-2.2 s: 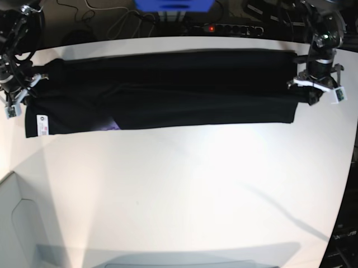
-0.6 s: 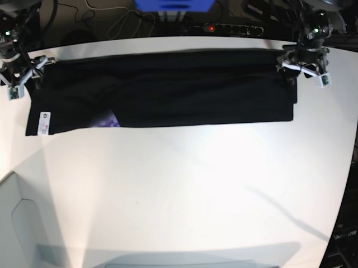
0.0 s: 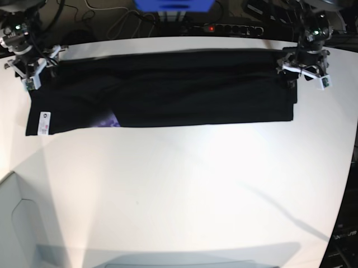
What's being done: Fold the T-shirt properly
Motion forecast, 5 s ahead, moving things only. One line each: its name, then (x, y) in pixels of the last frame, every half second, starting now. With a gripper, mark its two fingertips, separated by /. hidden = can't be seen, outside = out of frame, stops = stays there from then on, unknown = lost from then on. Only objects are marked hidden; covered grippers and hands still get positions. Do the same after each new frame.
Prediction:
robot's left gripper: (306, 81)/(289, 87) (306, 81)/(289, 87) (306, 81)/(289, 87) (306, 81)/(289, 87) (306, 81)/(289, 87) (306, 81)/(289, 87) (307, 81)/(289, 87) (306, 81)/(289, 87) (306, 83)/(289, 89) (297, 77)/(280, 83) (290, 83)/(272, 89)
robot's right gripper: (57, 75)/(40, 79) (55, 77)/(48, 78) (48, 89)/(47, 89) (57, 85)/(42, 89) (62, 84)/(52, 87) (54, 94)/(53, 94) (59, 110)/(58, 110) (43, 115)/(27, 121) (79, 97)/(63, 102) stops

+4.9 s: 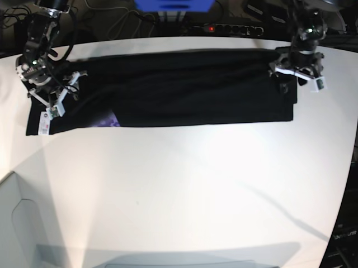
black T-shirt with orange print: (160, 90) (160, 90) (164, 91) (164, 91) (159, 92) (146, 93) (135, 95) (128, 95) (125, 95) stops
robot's left gripper: (298, 86)/(280, 91) (300, 79)/(283, 85) (303, 75)/(287, 81) (296, 78)/(291, 80) (286, 81)/(284, 81) (224, 92)/(222, 91) (164, 95)/(162, 94) (147, 92)/(146, 91) (131, 92)/(130, 91) (123, 95)/(120, 92) (133, 117)/(114, 98)
robot's right gripper: (79, 97)/(64, 102) (79, 96)/(64, 102) (85, 96)/(70, 102) (85, 96)/(70, 102) (84, 96)/(69, 102) (85, 96)/(69, 102) (85, 97)/(69, 103) (84, 99)/(69, 105) (84, 99)/(69, 105) (84, 99)/(69, 105) (82, 104)/(66, 111)

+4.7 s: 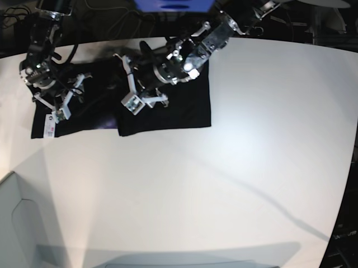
black T-shirt with orange print: (124, 95) (124, 94) (124, 94) (126, 94) (130, 94) (142, 94) (156, 95) (174, 94) (182, 94) (181, 94) (179, 94)
robot's left gripper: (125, 100)/(113, 87) (188, 131)/(166, 118) (245, 123)/(222, 119) (243, 116)/(221, 112) (242, 108)/(221, 105) (237, 113)/(216, 110) (237, 115)/(217, 113) (238, 117)/(218, 116) (245, 115)/(224, 113) (295, 106)/(275, 109) (310, 104)/(290, 109)
robot's right gripper: (84, 99)/(69, 105) (79, 114)/(62, 121) (53, 110)/(37, 110) (51, 106)/(35, 105) (60, 107)/(58, 107) (60, 119)/(57, 119) (112, 114)/(110, 116) (188, 95)/(187, 98) (206, 94)/(205, 97) (210, 91)/(204, 101) (182, 114)/(169, 129)

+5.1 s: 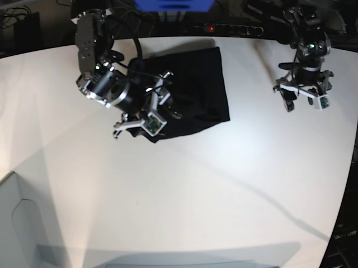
black T-shirt with orange print: (179, 94) (179, 94) (179, 94) (179, 94) (178, 94) (170, 92) (173, 89) (179, 88) (182, 86) (175, 87) (173, 87)
robot's left gripper: (309, 104)/(290, 109) (312, 105)/(292, 110) (278, 113)/(260, 118) (227, 107)/(211, 112) (207, 108)/(191, 111) (192, 108)/(191, 108) (193, 115)/(192, 115) (224, 100)/(222, 100) (224, 97)/(223, 97) (204, 99)/(203, 99) (207, 102)/(205, 102)
robot's right gripper: (177, 115)/(164, 130) (210, 69)/(201, 86) (178, 102)/(166, 117) (163, 114)/(150, 128) (162, 113)/(149, 127) (162, 114)/(149, 128) (157, 116)/(143, 130) (158, 119)/(145, 133) (158, 116)/(145, 130) (163, 109)/(149, 123) (164, 115)/(150, 128)

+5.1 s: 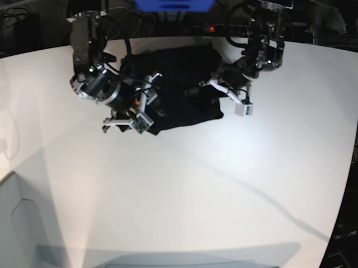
black T-shirt with orange print: (173, 87) (174, 87) (174, 87) (174, 87) (174, 88) (175, 87) (175, 87) (176, 87) (176, 88) (175, 88) (165, 94)
robot's left gripper: (207, 102)/(206, 102) (209, 101)/(208, 101) (210, 100)/(209, 100) (210, 100)/(209, 100) (210, 99)/(209, 99) (210, 99)/(209, 99) (211, 99)/(210, 99) (234, 96)/(212, 95) (230, 81)/(207, 81) (222, 82)/(202, 85) (209, 79)/(205, 79)
robot's right gripper: (162, 113)/(150, 126) (159, 118)/(154, 123) (158, 115)/(154, 119) (153, 134)/(148, 138) (142, 133)/(137, 136) (147, 100)/(143, 103) (147, 87)/(143, 90) (146, 90)/(142, 93) (140, 99)/(135, 103) (133, 102)/(128, 105) (116, 110)/(111, 112)

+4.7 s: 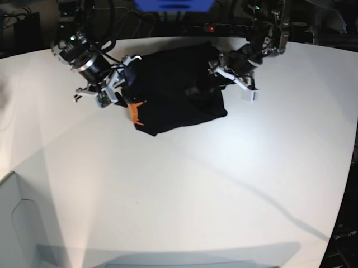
black T-shirt with orange print: (175, 88) (159, 97) (143, 106) (130, 109) (118, 110) (114, 110) (118, 109) (123, 111) stops
robot's left gripper: (214, 82)/(202, 83) (209, 86)/(206, 87) (177, 128)/(174, 125) (126, 136)/(126, 131) (121, 157)/(121, 138) (168, 196)/(159, 178) (266, 165)/(250, 155) (275, 138)/(258, 129) (271, 72)/(271, 72) (258, 3)/(258, 3) outside
robot's right gripper: (133, 101)/(128, 104) (92, 118)/(87, 120) (62, 124)/(56, 125) (46, 111)/(41, 111) (50, 108)/(45, 108) (57, 100)/(53, 100) (79, 95)/(75, 95) (82, 90)/(78, 90) (51, 40)/(47, 40) outside (128, 7)/(127, 7)

